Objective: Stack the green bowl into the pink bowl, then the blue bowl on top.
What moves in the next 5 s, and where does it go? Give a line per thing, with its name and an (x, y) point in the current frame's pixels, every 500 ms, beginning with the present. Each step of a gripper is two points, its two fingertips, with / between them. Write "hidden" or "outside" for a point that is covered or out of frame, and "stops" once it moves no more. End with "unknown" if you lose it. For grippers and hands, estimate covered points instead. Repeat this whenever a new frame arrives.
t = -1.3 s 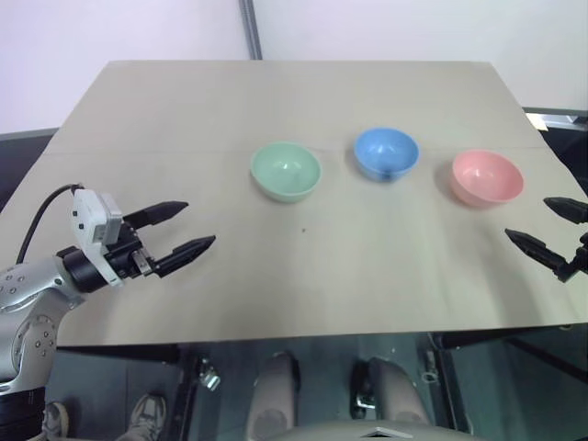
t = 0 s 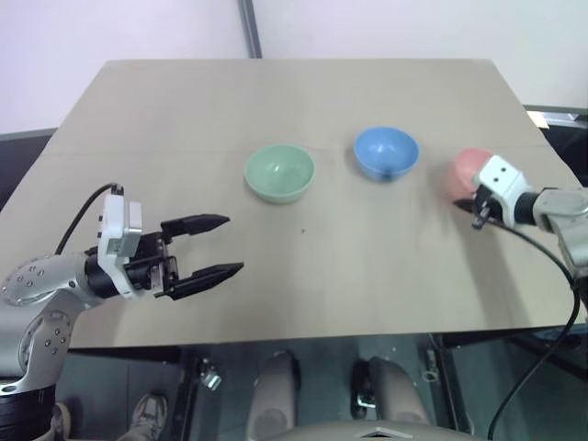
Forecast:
pink bowl: (478, 176) (374, 207) (350, 214) (346, 216) (346, 216) (336, 215) (329, 209) (329, 208) (333, 209) (338, 210) (342, 211)
green bowl: (279, 173) (279, 173) (282, 172) (287, 169) (304, 157) (316, 183) (330, 204) (329, 198) (334, 201) (338, 203) (342, 205)
blue bowl: (386, 153) (386, 153) (388, 153) (390, 153) (390, 153) (383, 153) (376, 152) (382, 152) (374, 121) (360, 147) (346, 189)
left gripper: (230, 219)/(244, 265) (214, 227)/(232, 265) (233, 195)/(246, 229) (270, 186)/(274, 217) (290, 175)/(295, 197) (294, 158)/(304, 188) (274, 156)/(294, 194) (232, 196)/(263, 232) (219, 198)/(252, 231) (215, 200)/(249, 231) (214, 205)/(248, 234)
right gripper: (467, 187)/(453, 202) (367, 227)/(355, 240) (354, 214)/(343, 242) (374, 198)/(359, 235) (398, 201)/(379, 236) (416, 187)/(396, 220) (420, 164)/(405, 196) (391, 171)/(384, 185) (374, 152)/(369, 162) (387, 166)/(376, 187) (408, 190)/(388, 225)

